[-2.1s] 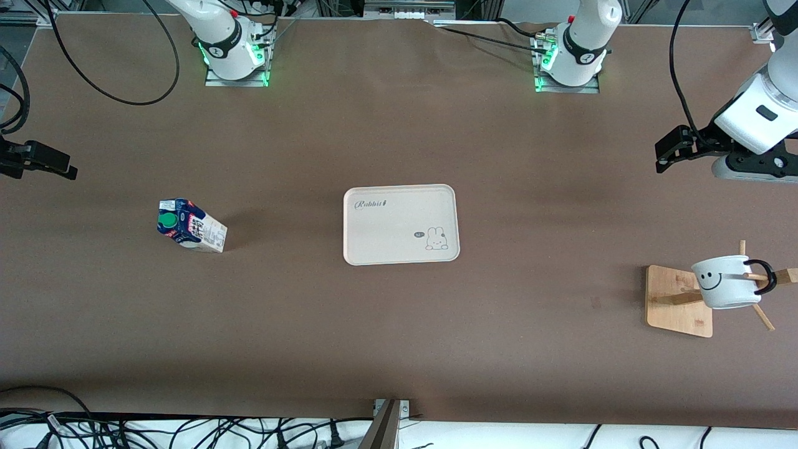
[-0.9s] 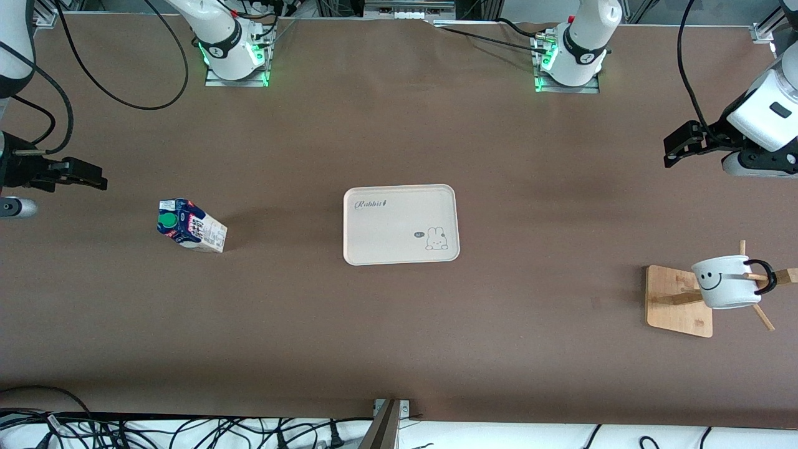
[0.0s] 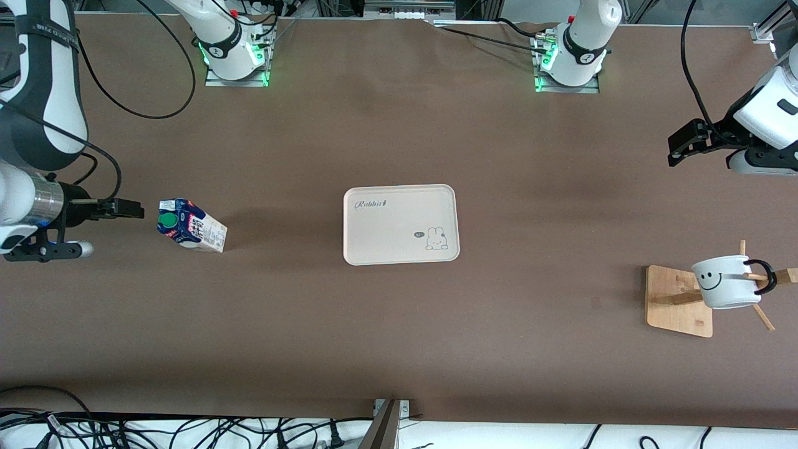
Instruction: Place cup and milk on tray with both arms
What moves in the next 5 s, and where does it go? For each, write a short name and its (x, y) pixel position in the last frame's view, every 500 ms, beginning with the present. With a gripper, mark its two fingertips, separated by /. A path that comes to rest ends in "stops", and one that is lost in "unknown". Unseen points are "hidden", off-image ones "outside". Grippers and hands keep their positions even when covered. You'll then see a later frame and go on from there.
blue and white milk carton: (193, 226) (193, 226) (193, 226) (193, 226) (193, 226) (193, 226) (193, 226) (193, 226) (195, 226) (193, 218) (222, 212)
robot's left gripper: (671, 162)/(725, 164) (677, 162)/(731, 164) (678, 162)/(731, 164) (678, 160)/(731, 162) (692, 169)/(745, 170) (729, 206)/(782, 201) (719, 251)/(753, 235) (706, 268)/(720, 246) (704, 283)/(713, 267) (702, 280)/(705, 277) (702, 280)/(703, 279)
robot's right gripper: (100, 216)/(141, 214) (124, 227)/(161, 226) (144, 235)/(181, 232) (151, 234)/(188, 232) (152, 226)/(188, 224) (146, 220)/(181, 219) (152, 214)/(187, 213) (162, 213)/(185, 212) (167, 213)/(186, 212) (166, 207)/(185, 206) (190, 189)/(211, 188)

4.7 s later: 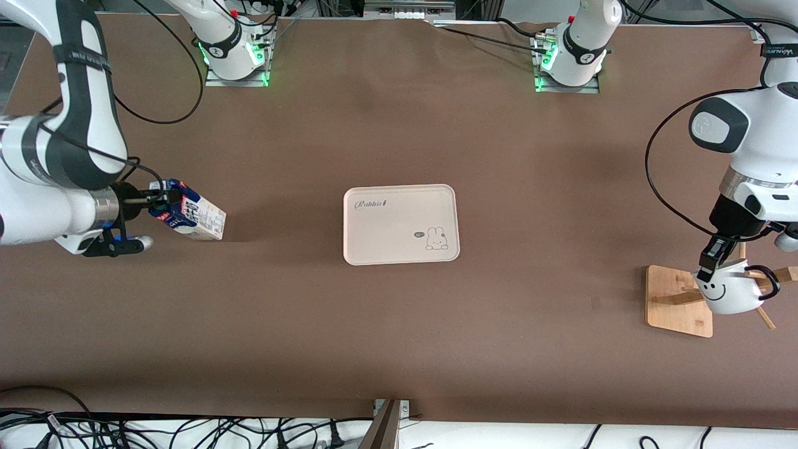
blue and white milk carton: (190, 212) (244, 212) (298, 213) (340, 219) (361, 220) (362, 210) (359, 202) (362, 204) stops
white smiley mug: (732, 288) (717, 285) (687, 272) (665, 250) (649, 223) (634, 190) (635, 177) (639, 176) (641, 176) (638, 176) (624, 177)
robot's left gripper: (704, 280)/(705, 279) (694, 281)/(696, 280) (659, 260)/(661, 259) (643, 229)/(645, 228) (631, 201)/(634, 200) (621, 165)/(624, 164) (623, 156)/(627, 156) (631, 158)/(634, 157) (631, 158)/(634, 157) (630, 158)/(634, 157) (618, 157)/(621, 156)
robot's right gripper: (159, 196)/(179, 195) (229, 187)/(250, 186) (271, 188)/(292, 185) (320, 195)/(340, 191) (336, 199)/(355, 194) (341, 188)/(360, 184) (334, 177)/(354, 173) (343, 192)/(362, 189) (343, 193)/(372, 188) (344, 188)/(380, 181) (304, 166)/(347, 162)

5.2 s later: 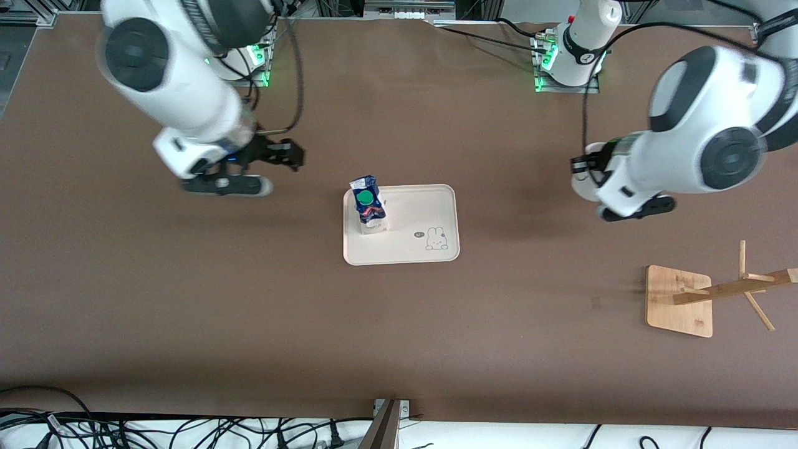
white smiley mug: (595, 178) (490, 206) (435, 207) stops
robot's left gripper: (583, 159)/(587, 159) (476, 198)/(479, 198) (417, 201)/(420, 200) (410, 203)/(418, 200) (404, 210)/(435, 200) (446, 223)/(483, 209) (499, 184)/(544, 176) (593, 158)/(648, 161) (671, 160)/(725, 162) (667, 165)/(718, 167) (668, 163)/(720, 165)
robot's right gripper: (250, 165)/(296, 167) (152, 184)/(198, 191) (72, 204)/(118, 209) (49, 206)/(97, 211) (38, 204)/(87, 209) (17, 180)/(68, 186) (41, 176)/(90, 181) (39, 176)/(88, 181) (37, 176)/(86, 181) (40, 173)/(89, 178) (63, 170)/(112, 170)

